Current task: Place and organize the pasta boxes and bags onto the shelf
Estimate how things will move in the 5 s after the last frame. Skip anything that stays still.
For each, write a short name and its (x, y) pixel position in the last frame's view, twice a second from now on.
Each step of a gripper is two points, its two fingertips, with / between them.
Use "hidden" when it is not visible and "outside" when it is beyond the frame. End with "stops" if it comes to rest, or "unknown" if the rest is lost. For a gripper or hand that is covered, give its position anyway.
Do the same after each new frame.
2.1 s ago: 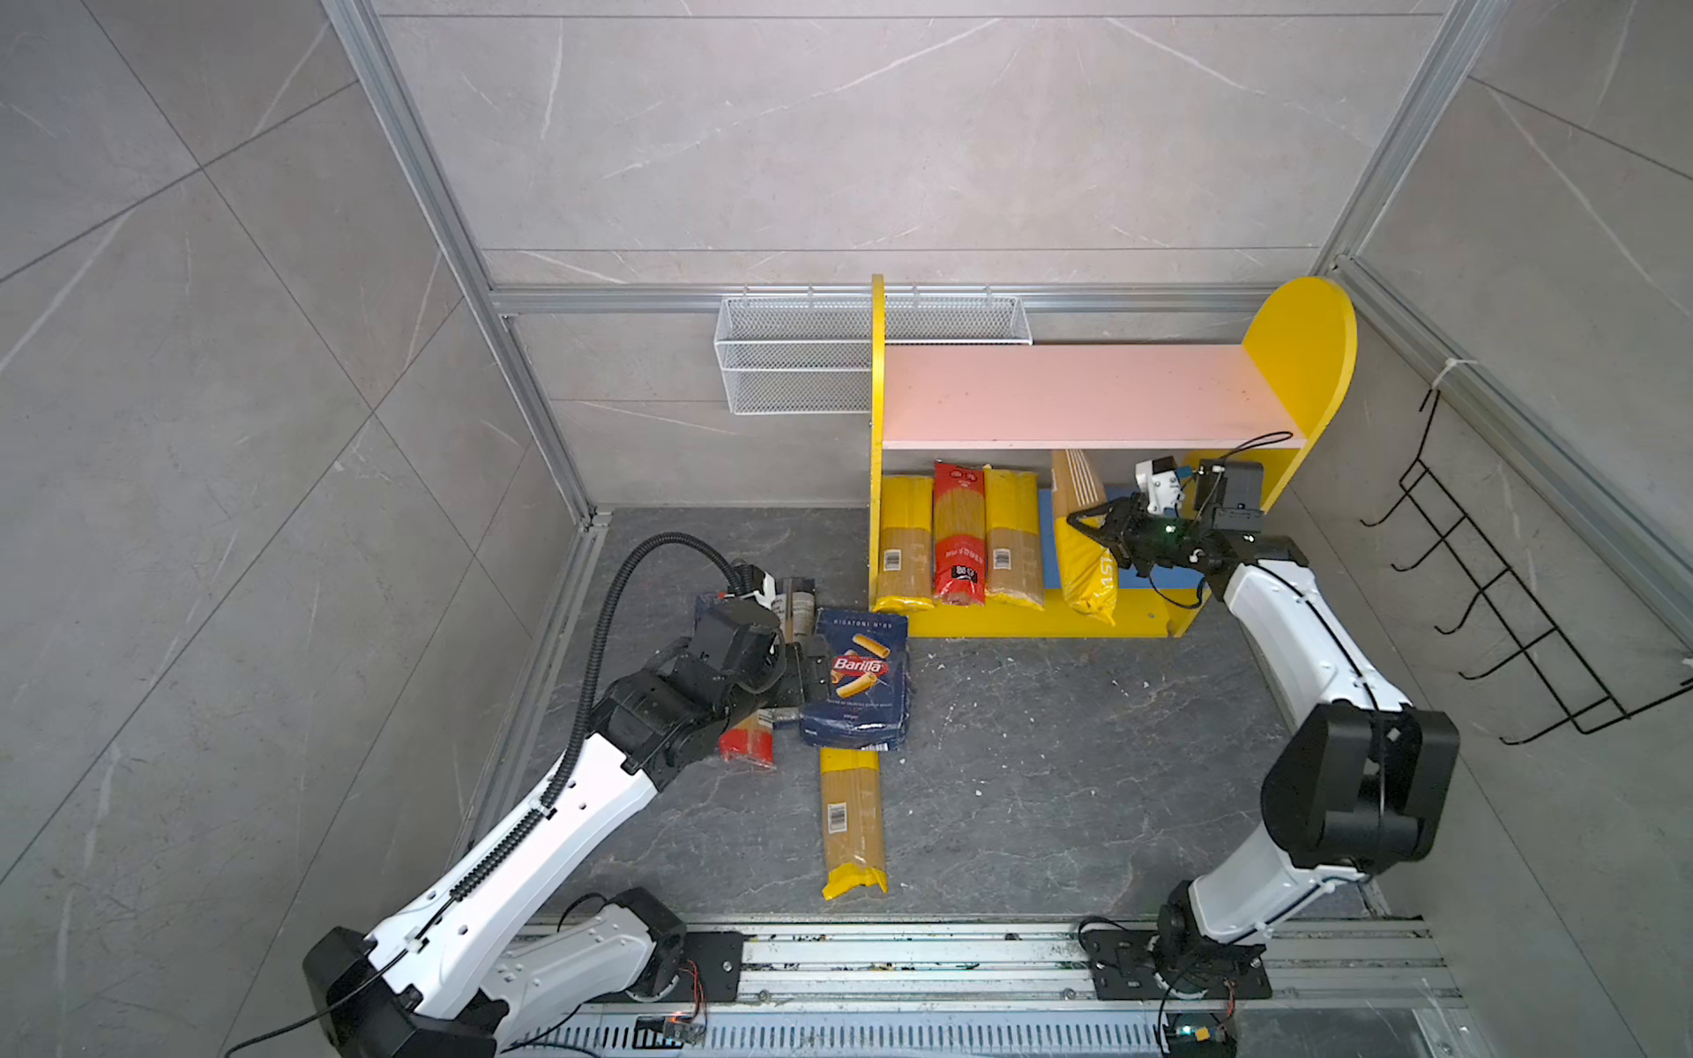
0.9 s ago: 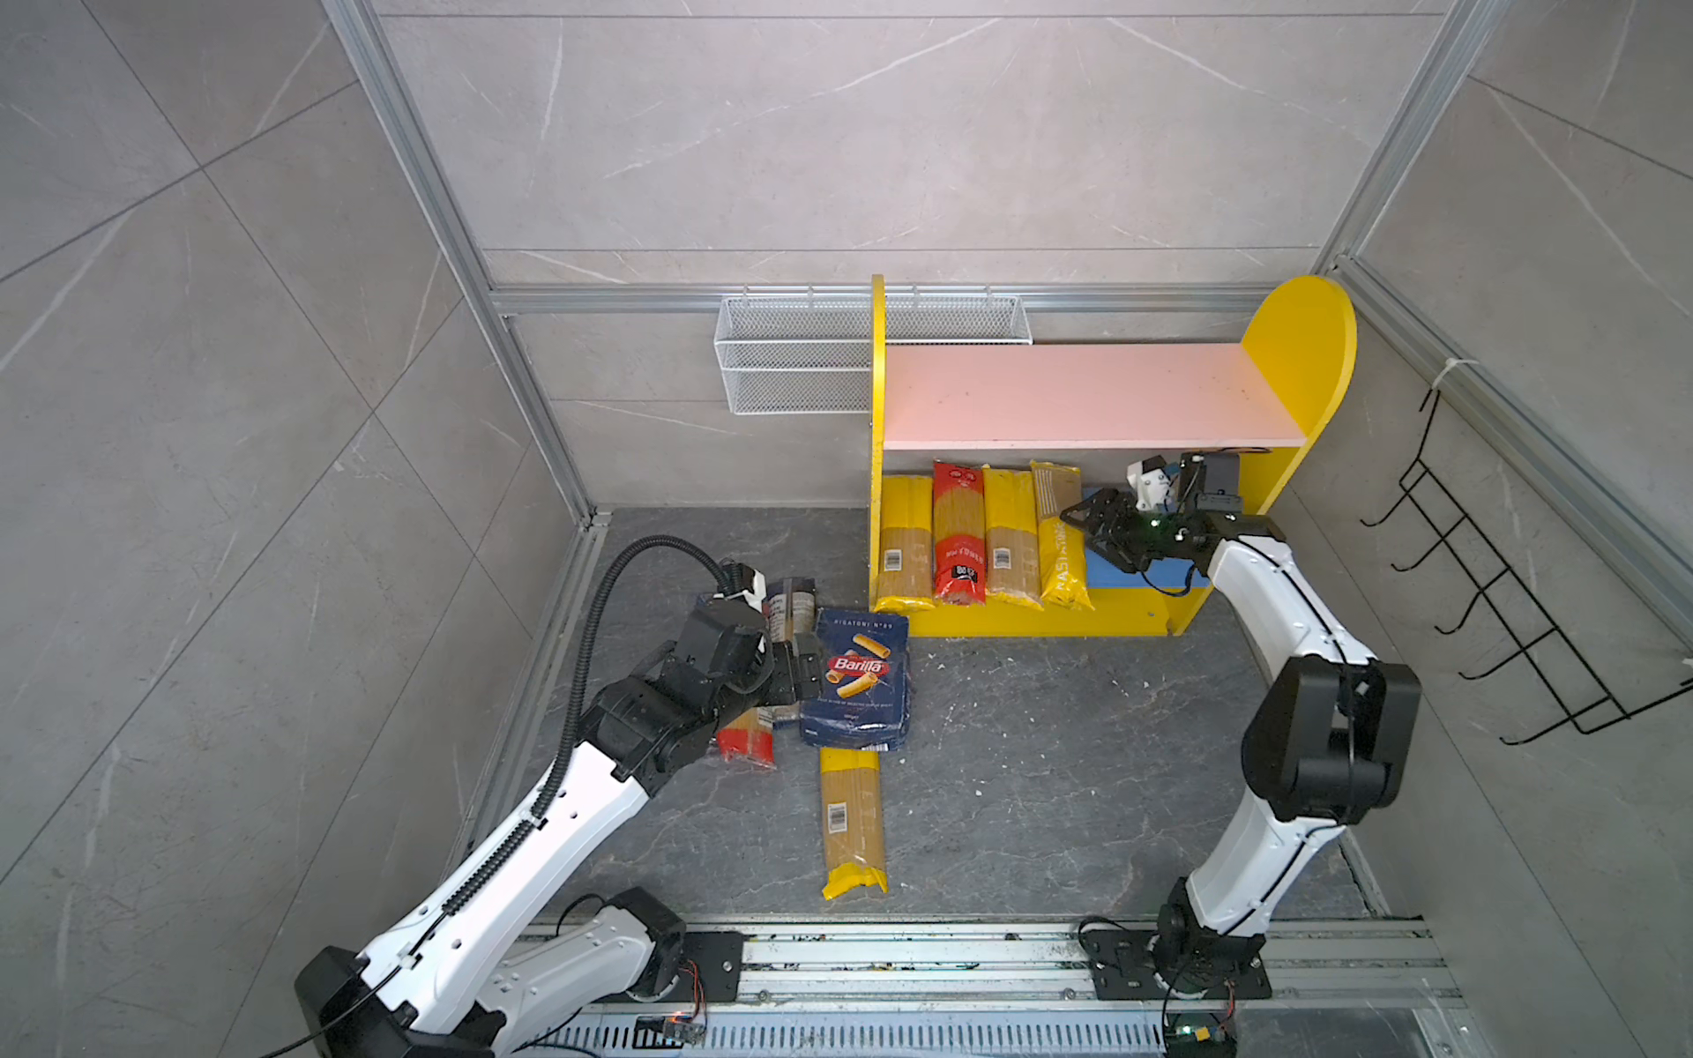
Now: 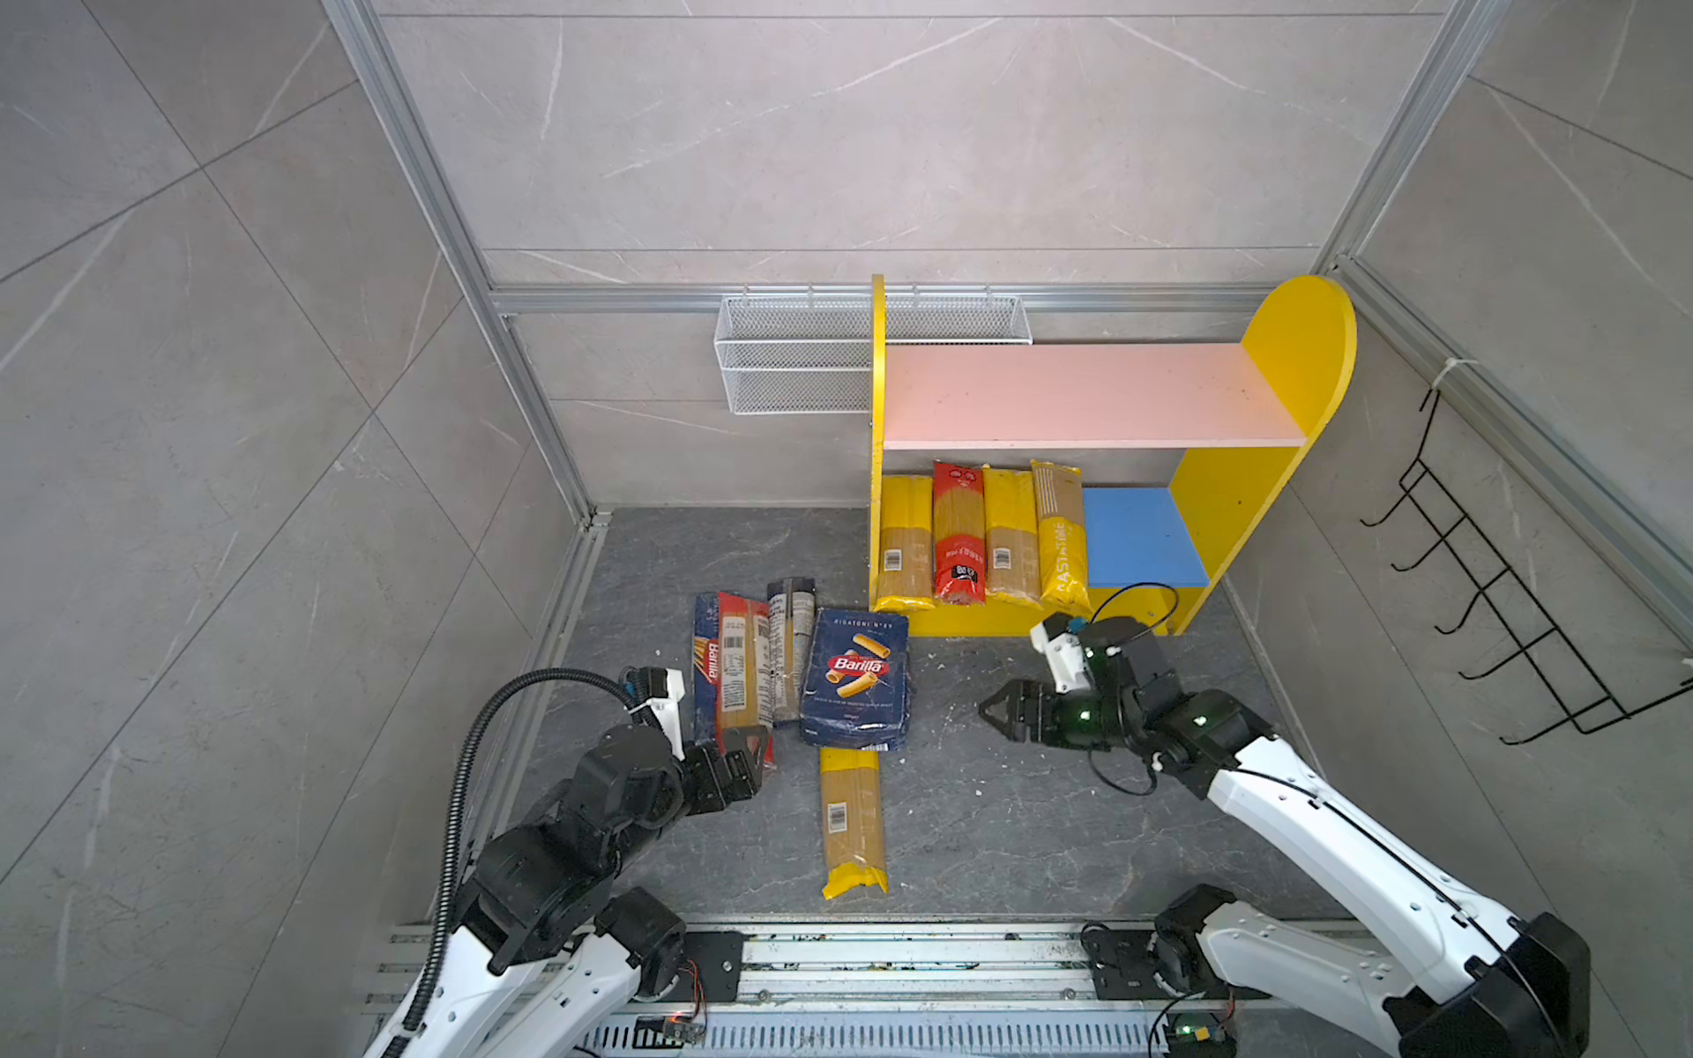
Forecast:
yellow spaghetti bag: (852, 820) (852, 820) (852, 820) (854, 819) (868, 821) (876, 824) (859, 798) (908, 731) (991, 662) (1068, 604) (1139, 571)
robot's left gripper: (703, 743)/(766, 730) (694, 759)/(759, 745) (687, 756)/(751, 739) (684, 765)/(746, 746) (688, 767)/(750, 746) (681, 745)/(744, 723) (672, 734)/(736, 710) (680, 714)/(745, 690) (706, 677)/(773, 654) (721, 652)/(790, 634) (746, 629)/(816, 615)
robot's right gripper: (980, 711)/(1022, 717) (876, 814)/(934, 795) (816, 829)/(882, 806) (827, 810)/(870, 798) (863, 844)/(886, 838) (867, 835)/(885, 833) (843, 827)/(857, 827) (898, 744)/(909, 748) (985, 682)/(995, 690) (1057, 611)/(1064, 622) (1137, 578)/(1142, 590)

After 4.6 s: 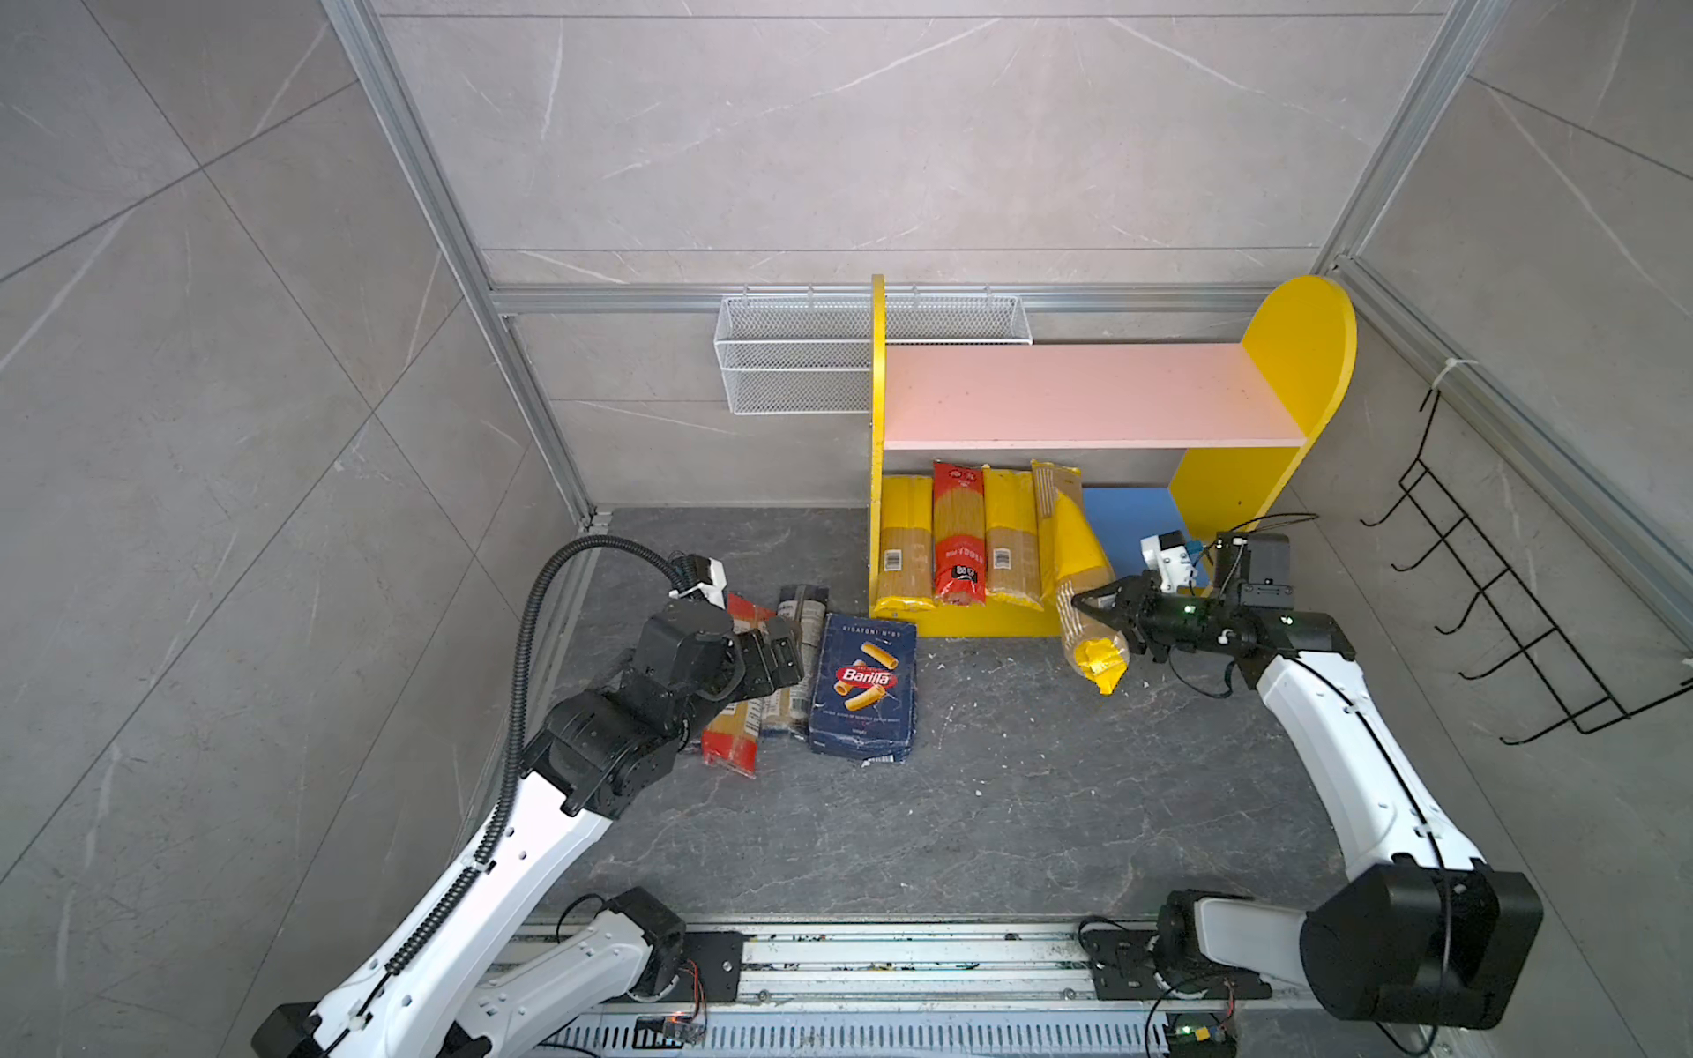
yellow spaghetti bag: (1087, 590) (1154, 565) (1158, 549) (1151, 543) (1124, 530) (1115, 524) (1111, 524) (1111, 524) (1111, 524) stops
robot's left gripper: (726, 642)/(796, 626) (758, 624)/(827, 612) (759, 620)/(828, 609) (754, 620)/(823, 607) (748, 624)/(817, 611) (741, 627)/(809, 613) (738, 627)/(806, 612) (735, 625)/(803, 611) (723, 635)/(791, 621) stops
robot's right gripper: (1074, 600)/(1081, 611) (1140, 573)/(1145, 585) (1144, 551)/(1150, 564) (1139, 546)/(1145, 558) (1100, 536)/(1107, 547) (1100, 527)/(1109, 536) (1096, 524)/(1123, 545) (1100, 531)/(1135, 553) (1096, 557)/(1135, 577) (1121, 560)/(1161, 577) (1135, 558)/(1178, 574)

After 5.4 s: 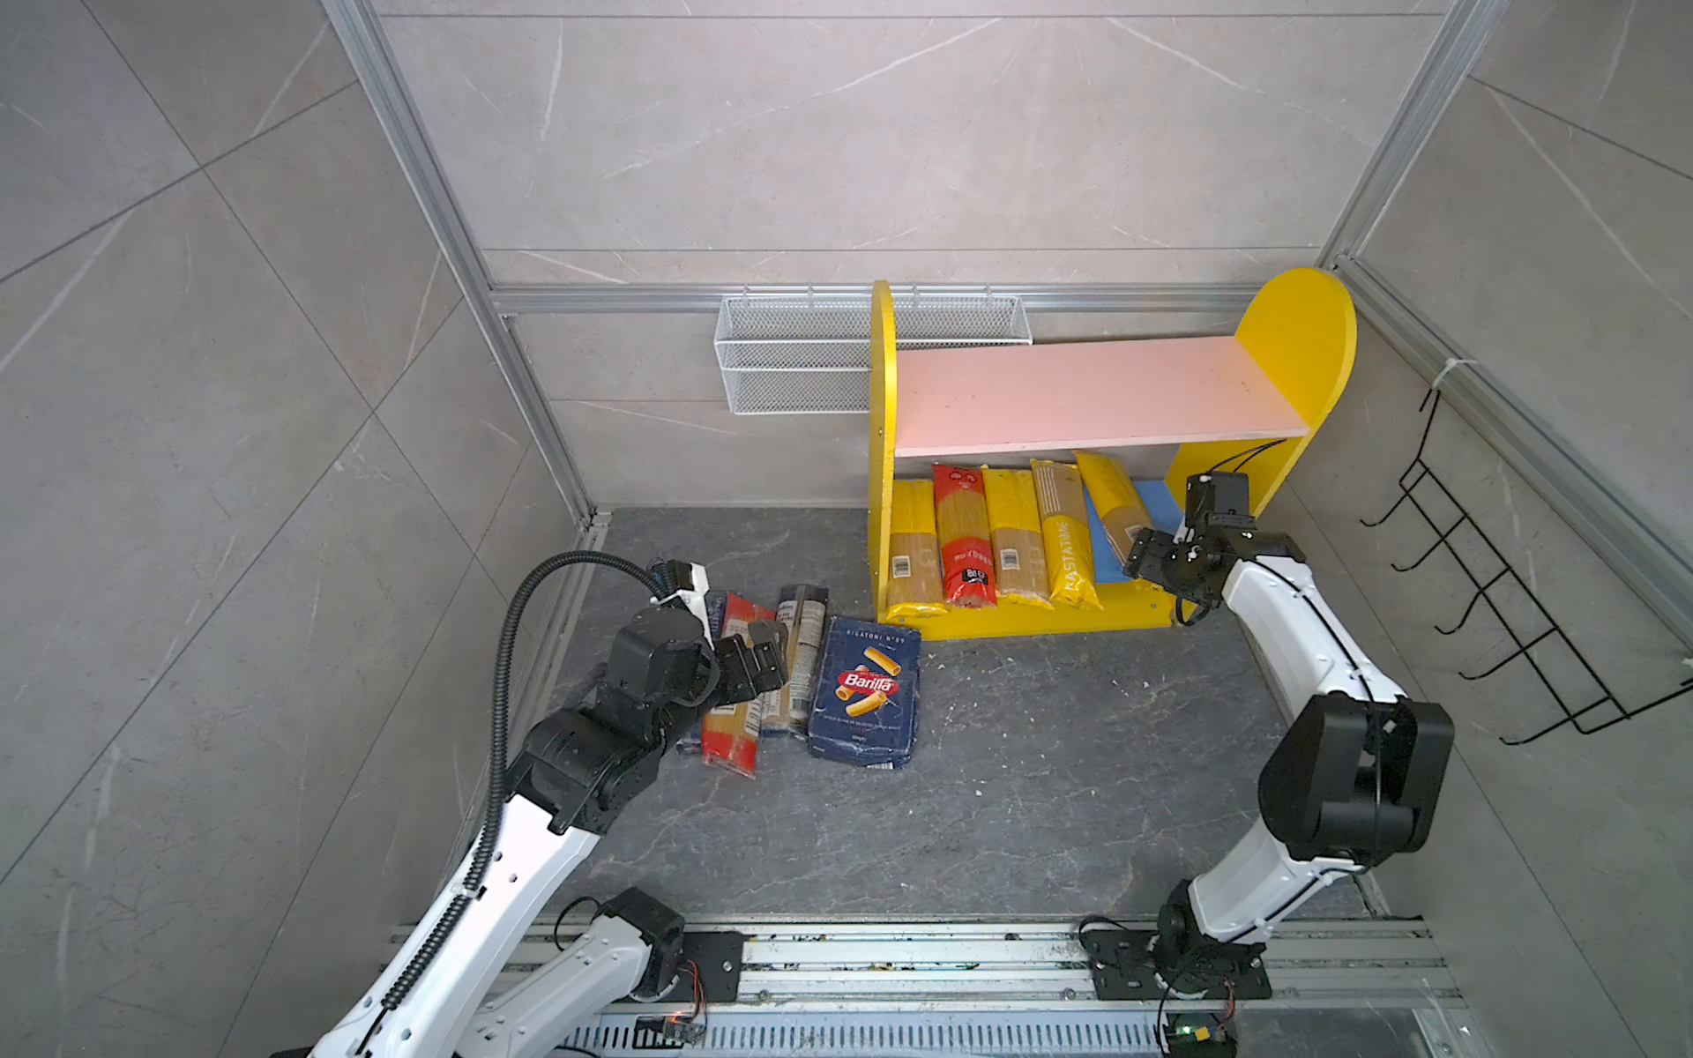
robot's left gripper: (713, 643)/(781, 628) (703, 657)/(770, 641) (691, 669)/(759, 654) (690, 669)/(757, 653) (697, 678)/(765, 662) (737, 704)/(799, 685) (782, 719)/(835, 705) (794, 719)/(834, 709) (811, 723)/(838, 716) stops
robot's right gripper: (1133, 562)/(1187, 582) (1091, 583)/(1146, 599) (1049, 590)/(1104, 601) (1065, 585)/(1122, 594) (1071, 596)/(1132, 606) (1067, 672)/(1134, 678) (970, 749)/(1025, 755) (918, 735)/(962, 748) (890, 720)/(928, 733) (857, 713)/(894, 725) (844, 709)/(881, 721)

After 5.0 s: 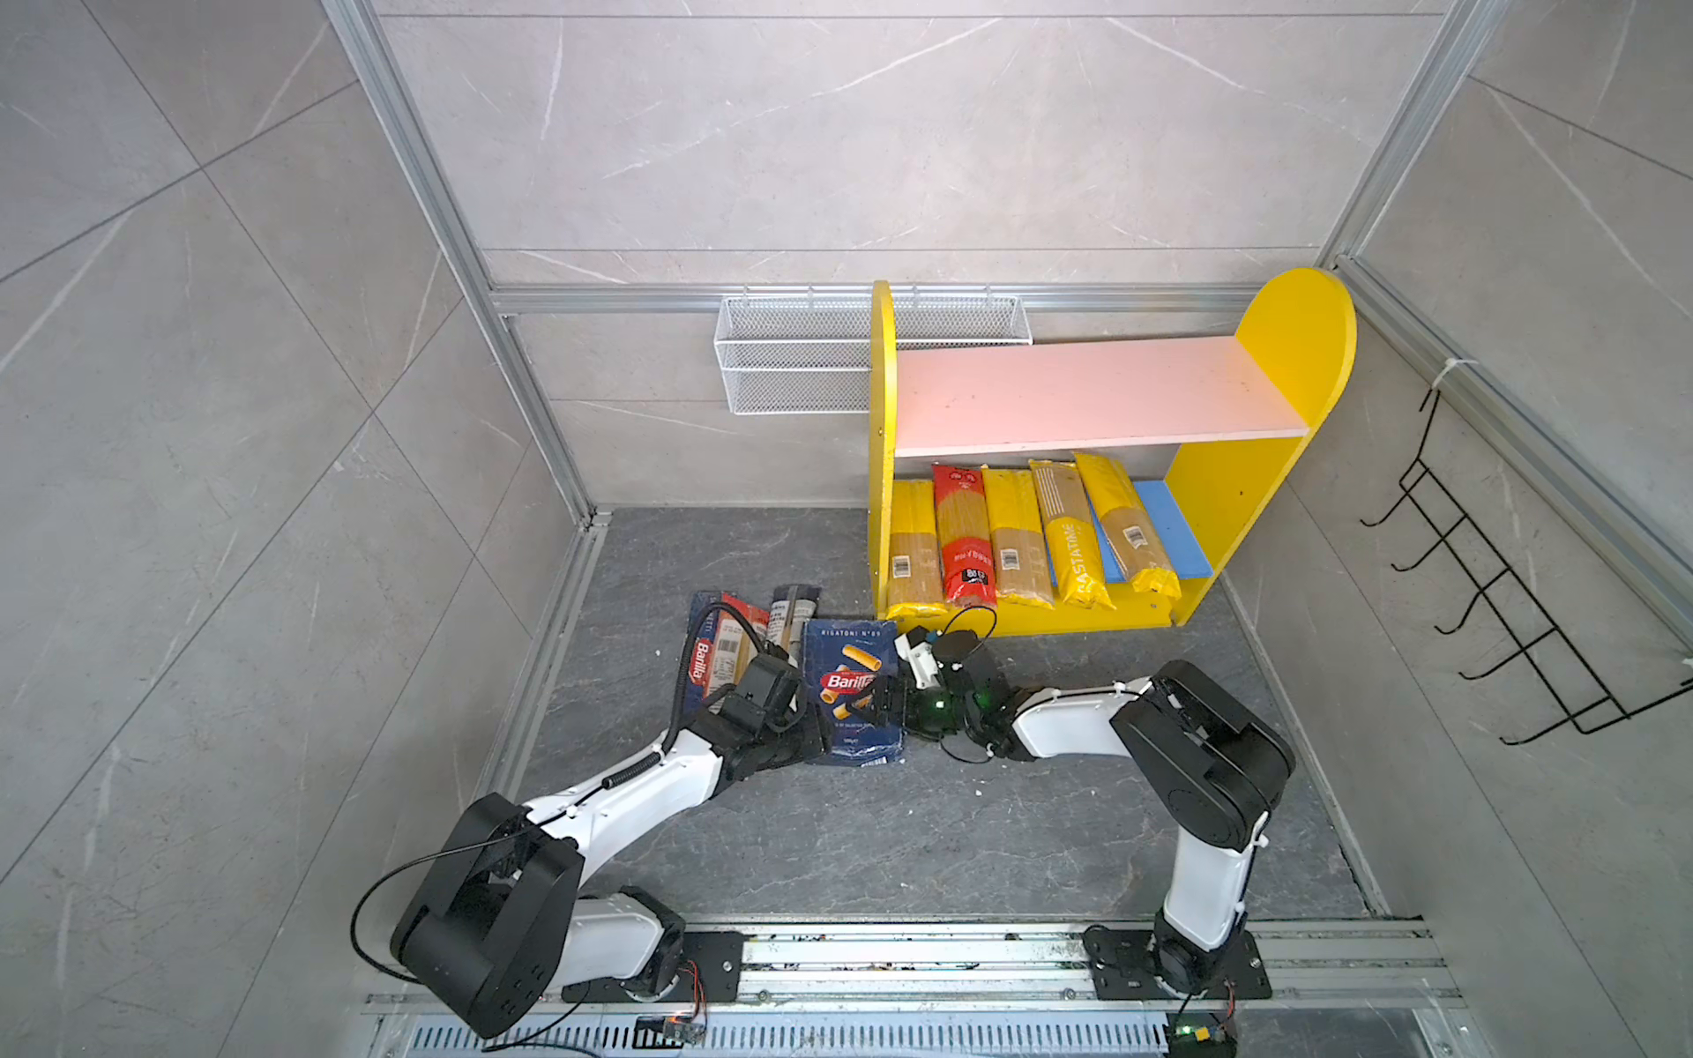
large blue Barilla rigatoni box: (852, 693) (839, 706) (836, 741) (846, 755) (860, 756) (886, 762) (910, 735) (959, 656) (996, 555) (1018, 426) (1019, 336)
robot's left gripper: (815, 735)/(840, 728) (798, 748)/(834, 739) (789, 758)/(832, 748) (772, 741)/(817, 729) (766, 742)/(812, 730) (741, 733)/(803, 716) (746, 718)/(809, 700) (758, 704)/(822, 689) stops
robot's right gripper: (844, 709)/(881, 721) (843, 732)/(867, 739) (847, 770)/(865, 775) (863, 780)/(879, 786) (877, 777)/(893, 782) (906, 786)/(922, 789) (932, 759)/(950, 759) (983, 689)/(1002, 693) (1020, 587)/(1038, 594) (1044, 468)/(1060, 482) (1034, 366)/(1044, 384)

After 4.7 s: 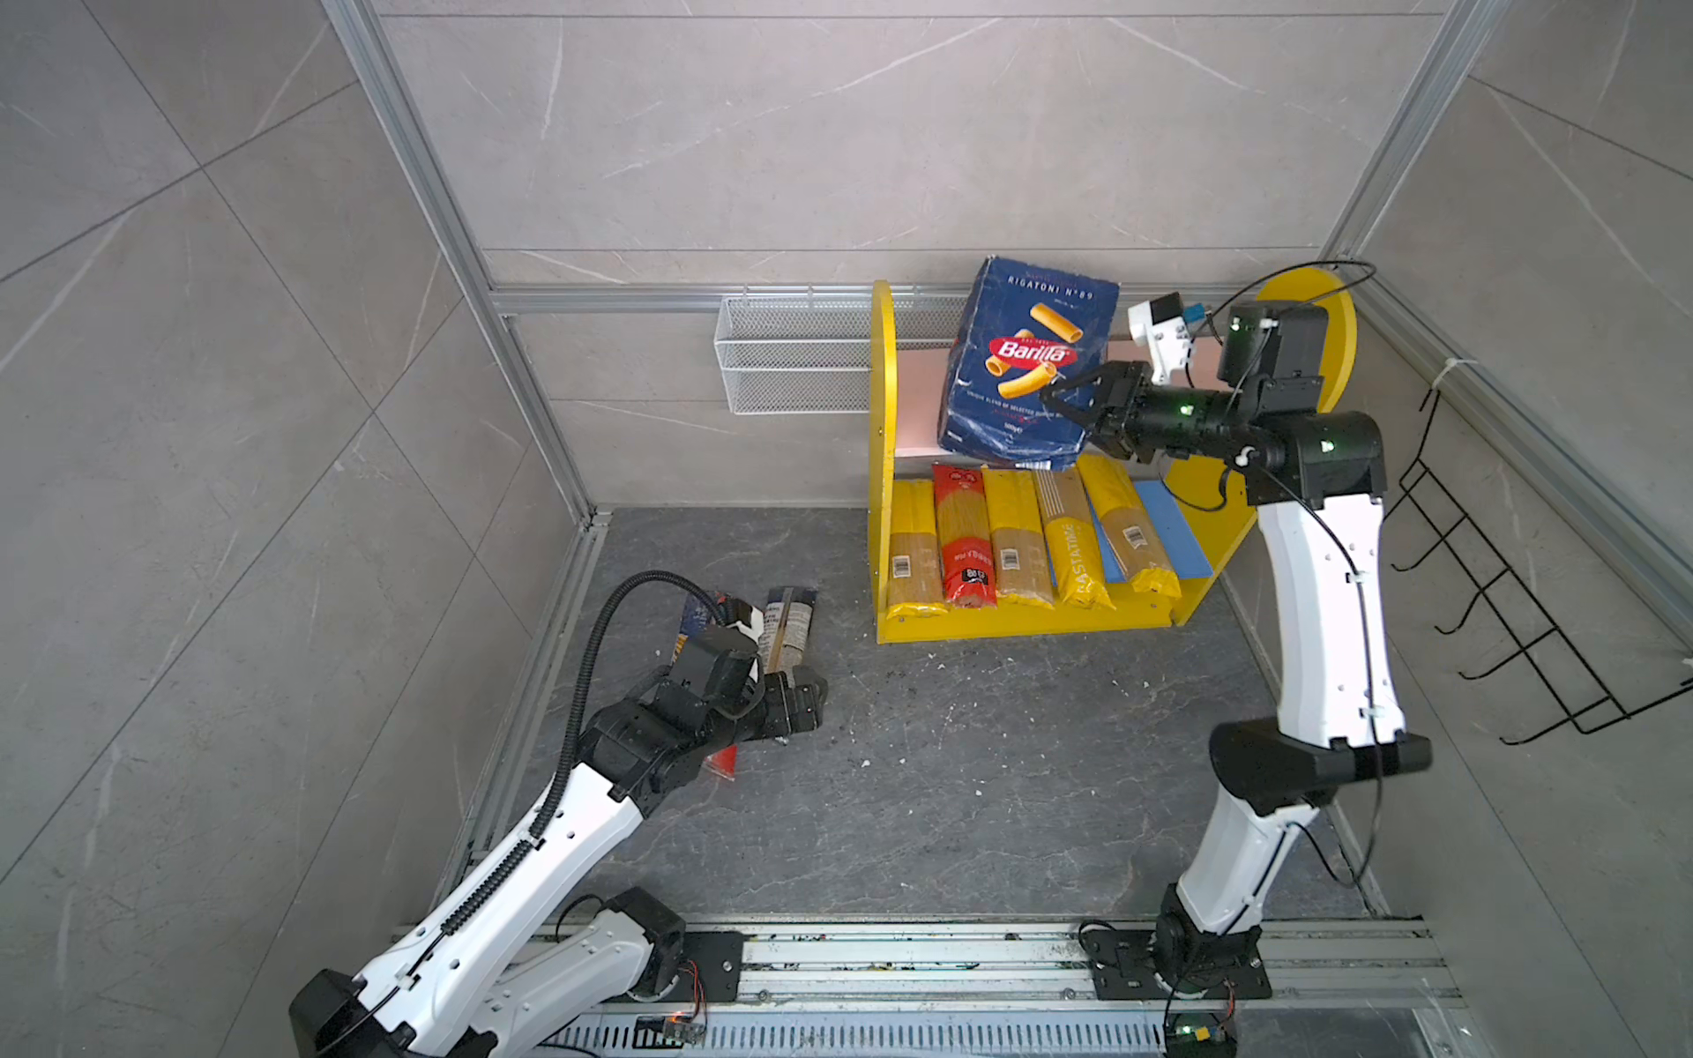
large blue Barilla rigatoni box: (1026, 362) (1013, 337) (997, 344) (982, 361) stops
red-ended spaghetti bag: (722, 685) (722, 685) (722, 685) (722, 685) (722, 685) (722, 685) (722, 685) (722, 685) (723, 685) (740, 683) (771, 687)
robot's left gripper: (761, 694)/(825, 685) (757, 694)/(823, 685) (761, 695)/(826, 686) (759, 694)/(824, 684) (757, 692)/(822, 683) (741, 708)/(807, 696) (714, 741)/(779, 717) (689, 740)/(747, 702) (691, 735)/(747, 698) (717, 721)/(751, 697) (789, 728)/(816, 712)
robot's right gripper: (1043, 395)/(1057, 411) (1029, 363)/(1038, 383) (1015, 366)/(1024, 387) (1007, 359)/(1031, 393) (1049, 379)/(1093, 405) (1042, 506)/(1091, 521) (970, 684)/(1023, 685) (908, 741)/(959, 729) (889, 743)/(939, 730) stops

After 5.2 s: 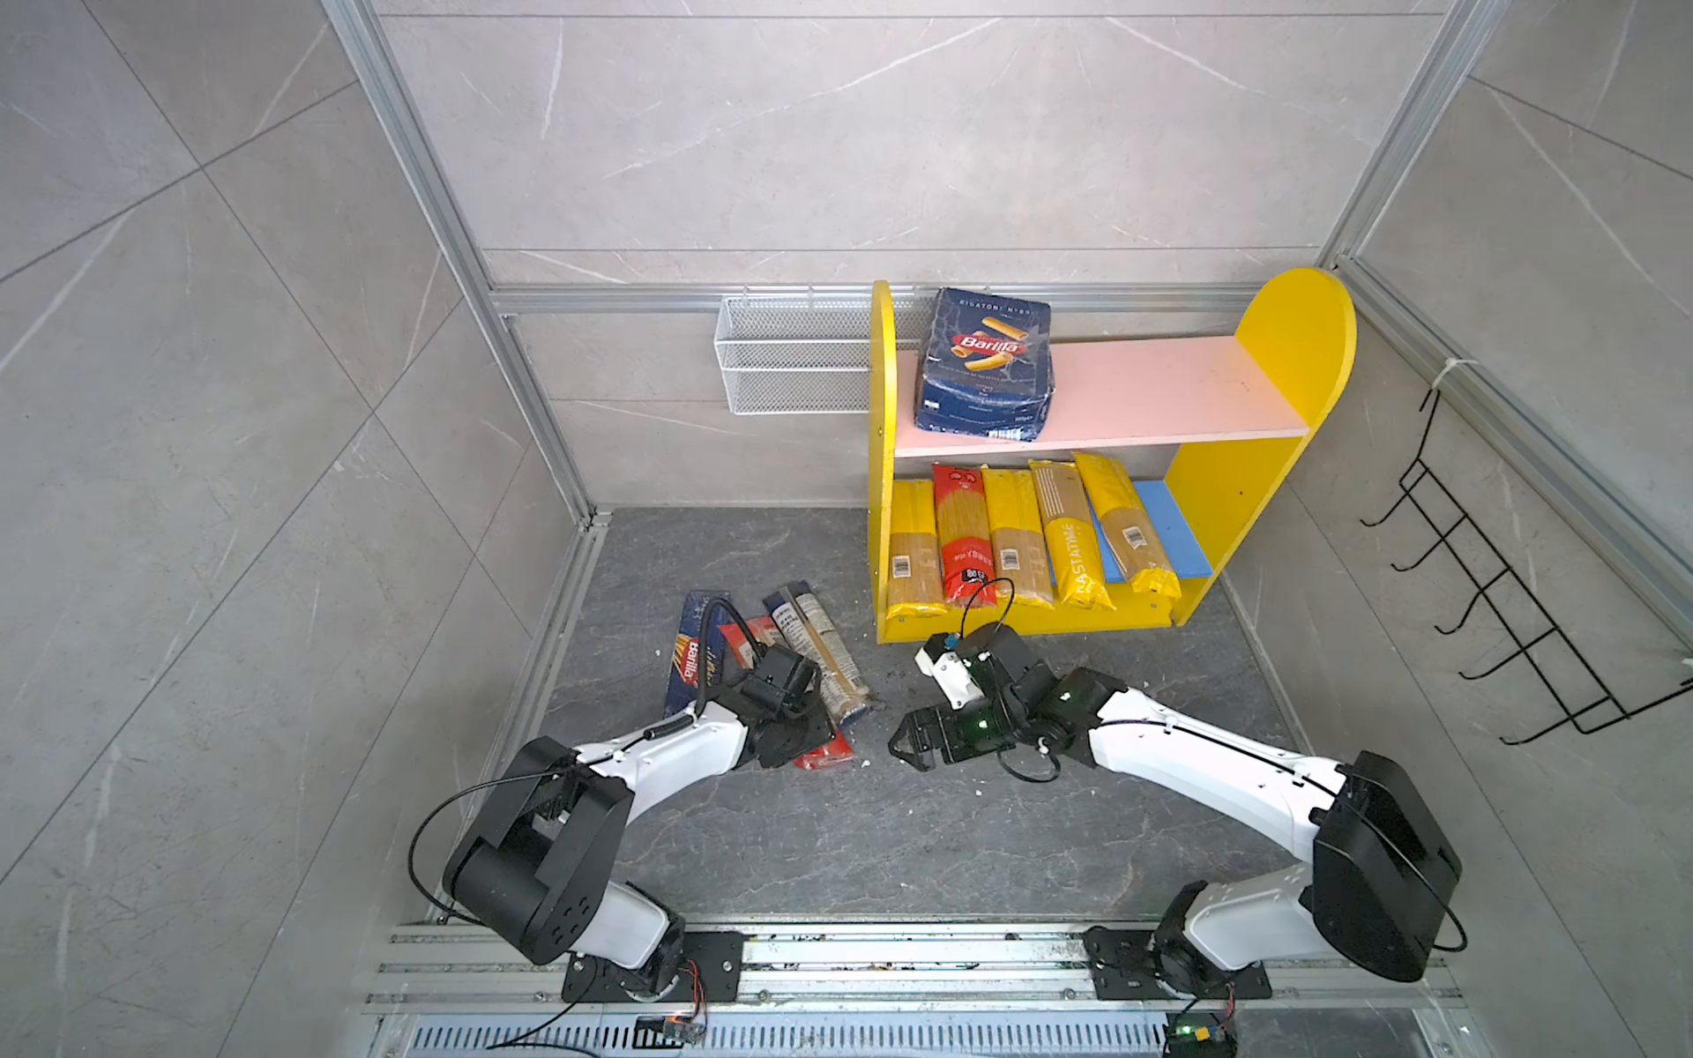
clear spaghetti bag with dark blue ends: (820, 653) (820, 653) (820, 653) (818, 655) (815, 658) (822, 663) (838, 691) (866, 716) (897, 730) (918, 725) (967, 725)
robot's left gripper: (805, 735)/(833, 720) (767, 736)/(800, 718) (723, 754)/(783, 722) (713, 758)/(774, 728) (700, 762)/(763, 732) (699, 762)/(762, 732) (687, 775)/(750, 744) (681, 766)/(744, 735) (677, 759)/(742, 727) (675, 753)/(741, 720) (679, 745)/(746, 714)
robot's right gripper: (891, 749)/(941, 735) (866, 737)/(920, 720) (835, 711)/(890, 689) (816, 710)/(868, 685) (808, 713)/(860, 685) (828, 707)/(850, 697) (844, 746)/(865, 744) (872, 762)/(890, 765) (902, 769)/(918, 777) (930, 775)/(943, 780) (979, 787)/(992, 791)

